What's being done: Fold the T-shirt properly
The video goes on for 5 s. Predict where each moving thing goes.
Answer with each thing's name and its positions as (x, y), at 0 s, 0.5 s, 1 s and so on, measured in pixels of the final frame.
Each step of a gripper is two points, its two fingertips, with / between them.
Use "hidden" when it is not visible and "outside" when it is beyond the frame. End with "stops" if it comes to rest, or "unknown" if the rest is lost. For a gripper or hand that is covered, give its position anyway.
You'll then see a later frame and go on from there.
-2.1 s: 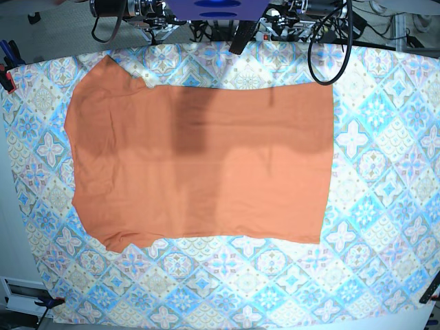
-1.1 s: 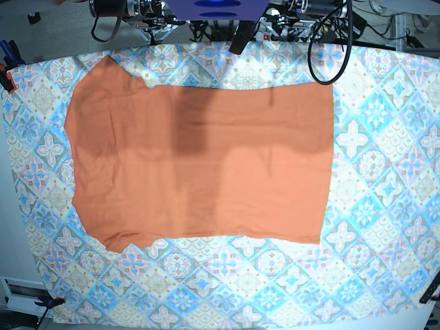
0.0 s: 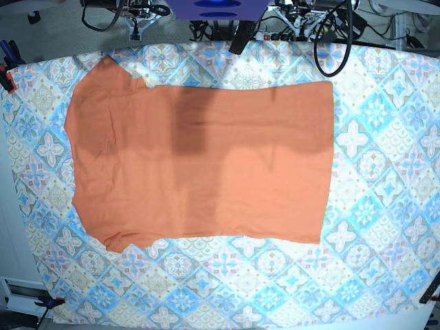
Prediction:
robot's left gripper: (295, 8)/(294, 8) outside (317, 1)/(317, 1) (333, 11)/(333, 11) (340, 37)/(340, 37) (344, 59)/(341, 60) (341, 91)/(337, 91) (337, 95)/(333, 95) (349, 94)/(319, 94) (366, 92)/(336, 96) (358, 104)/(331, 104)
robot's right gripper: (147, 6)/(146, 6) outside outside outside (93, 0)/(92, 0) (78, 15)/(77, 15) (60, 50)/(59, 50) (74, 63)/(73, 63) (81, 67)/(62, 64) (77, 64)/(58, 59) (96, 76)/(76, 73)

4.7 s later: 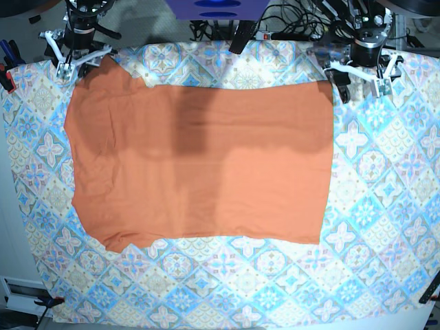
robot's left gripper: (368, 93)/(339, 96) (359, 108)/(332, 106) (368, 100)/(341, 93) (372, 97)/(345, 90) (372, 97)/(345, 90) (372, 98)/(345, 91) (373, 97)/(348, 89) (355, 94)/(332, 84) (339, 94)/(316, 86) (325, 96)/(303, 88) (318, 90)/(296, 79)
robot's right gripper: (82, 66)/(63, 60) (95, 77)/(76, 73) (67, 88)/(51, 82) (87, 85)/(72, 79) (87, 79)/(73, 73) (99, 76)/(85, 71) (100, 76)/(86, 71) stops

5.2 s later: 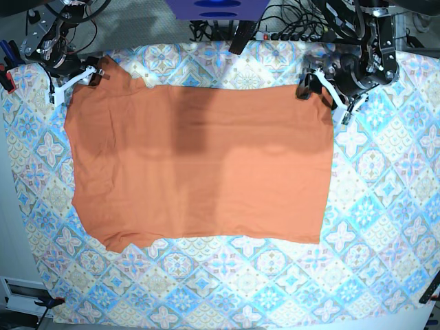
orange T-shirt: (196, 159) (196, 159) (195, 158) (193, 156) (190, 153) (189, 150) (193, 145) (197, 149) (199, 153) (198, 159) (198, 165)
robot's left gripper: (315, 88)/(294, 77) (310, 82)/(295, 74) (310, 82)/(295, 75) (303, 81)/(297, 78) (302, 81)/(297, 79) (301, 79)/(297, 77) (310, 62)/(306, 60) (333, 86)/(329, 84) (330, 96)/(327, 95) (332, 109)/(328, 107) (332, 119)/(329, 117)
robot's right gripper: (100, 72)/(85, 68) (105, 73)/(90, 70) (110, 78)/(95, 75) (102, 73)/(101, 73) (90, 64)/(89, 64) (88, 64)/(87, 64) (91, 74)/(90, 74) (89, 80)/(88, 80) (83, 88)/(82, 88) (88, 105)/(86, 105) (87, 114)/(86, 114)

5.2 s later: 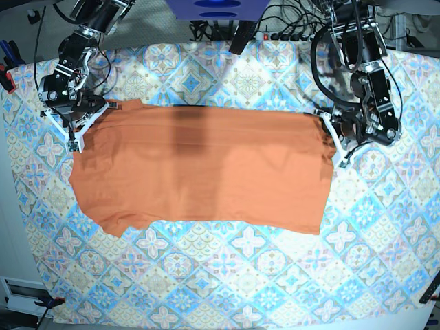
robot's left gripper: (332, 121)/(328, 119) (333, 122)/(329, 121) (340, 123)/(328, 117) (363, 128)/(348, 125) (355, 127)/(339, 124) (367, 136)/(342, 130) (366, 128)/(340, 121) (365, 131)/(339, 122) (361, 125)/(336, 117) (353, 130)/(329, 123) (341, 129)/(321, 121)
robot's right gripper: (88, 116)/(87, 116) (96, 122)/(94, 122) (97, 128)/(86, 129) (82, 140)/(69, 140) (77, 139)/(64, 139) (77, 127)/(64, 128) (79, 124)/(66, 125) (85, 113)/(65, 114) (98, 105)/(80, 107) (102, 108)/(84, 109) (105, 109)/(87, 111)

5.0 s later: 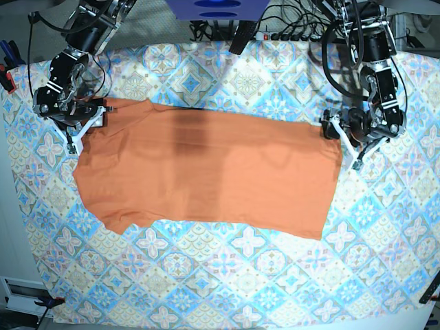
orange T-shirt: (202, 169) (201, 169) (200, 169) (197, 162) (190, 146) (184, 129) stops
robot's left gripper: (341, 129)/(321, 121) (320, 130)/(310, 124) (311, 123)/(308, 122) (299, 99)/(296, 97) (306, 82)/(304, 80) (309, 73)/(307, 72) (315, 66)/(313, 65) (318, 68)/(316, 67) (322, 79)/(314, 75) (328, 84)/(319, 79) (328, 84)/(319, 79)
robot's right gripper: (105, 109)/(87, 111) (102, 110)/(93, 111) (99, 108)/(96, 108) (98, 91)/(95, 92) (89, 64)/(87, 65) (76, 51)/(74, 51) (64, 63)/(62, 63) (62, 65)/(59, 66) (63, 67)/(57, 68) (66, 81)/(45, 86) (62, 86)/(40, 91)

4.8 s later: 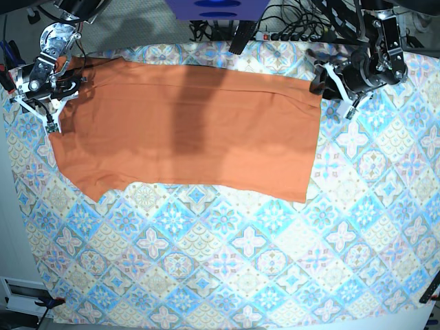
robot's left gripper: (328, 84)/(319, 79) (337, 87)/(322, 80) (341, 85)/(320, 76) (348, 89)/(326, 77) (347, 126)/(325, 113) (350, 147)/(328, 133) (343, 153)/(320, 141) (357, 179)/(335, 172) (313, 181)/(294, 178) (296, 184)/(278, 180) (296, 182)/(278, 179)
robot's right gripper: (62, 86)/(40, 91) (62, 86)/(40, 91) (62, 86)/(41, 91) (63, 87)/(41, 92) (54, 115)/(31, 119) (62, 167)/(39, 173) (85, 189)/(64, 198) (106, 191)/(86, 197) (109, 190)/(89, 197) (109, 191)/(90, 197) (114, 190)/(96, 193)

